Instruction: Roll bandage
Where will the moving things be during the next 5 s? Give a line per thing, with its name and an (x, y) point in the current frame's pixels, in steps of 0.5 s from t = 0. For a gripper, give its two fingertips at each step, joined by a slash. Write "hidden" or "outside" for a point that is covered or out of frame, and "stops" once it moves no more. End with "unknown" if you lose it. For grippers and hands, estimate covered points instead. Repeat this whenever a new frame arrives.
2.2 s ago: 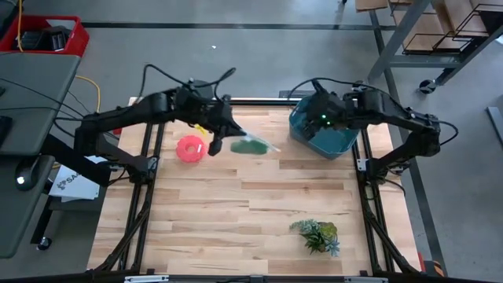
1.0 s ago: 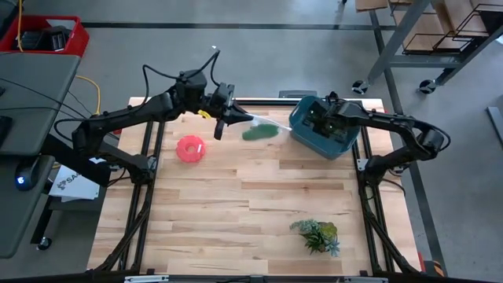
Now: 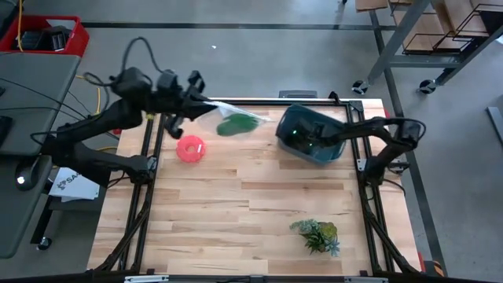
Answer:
clear plastic bag with green item: (233, 120) (224, 123) (214, 125) (261, 137) (285, 155) (286, 159) (284, 159) stops
teal plastic bin: (311, 134) (293, 146) (275, 157) stops
robot's left gripper: (220, 105)/(220, 105) (196, 110)/(196, 110) (201, 109)/(201, 109) (256, 123)/(256, 123) (286, 146)/(286, 146) (277, 144)/(277, 144) (273, 129)/(273, 135) (233, 133)/(233, 139) (207, 149)/(207, 149) (210, 154)/(210, 154) (209, 147)/(209, 147)
robot's right gripper: (284, 141)/(284, 141) (252, 158)/(252, 158) (255, 162)/(255, 162) (306, 129)/(306, 129) (321, 132)/(321, 132) (329, 136)/(329, 136) (329, 136)/(329, 136) (326, 133)/(326, 133) (320, 137)/(320, 137) (323, 160)/(323, 160) (308, 163)/(308, 163)

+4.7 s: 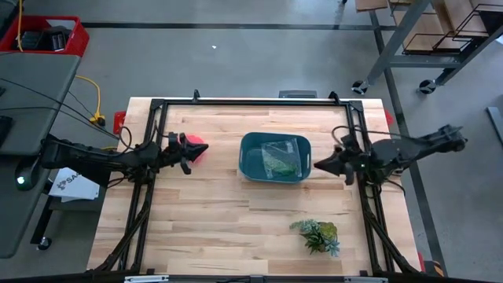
robot's left gripper: (209, 147)/(209, 147) (209, 148)/(209, 148) (209, 148)/(209, 148) (210, 148)/(210, 148) (210, 150)/(210, 150) (210, 150)/(210, 150) (202, 158)/(202, 158) stops

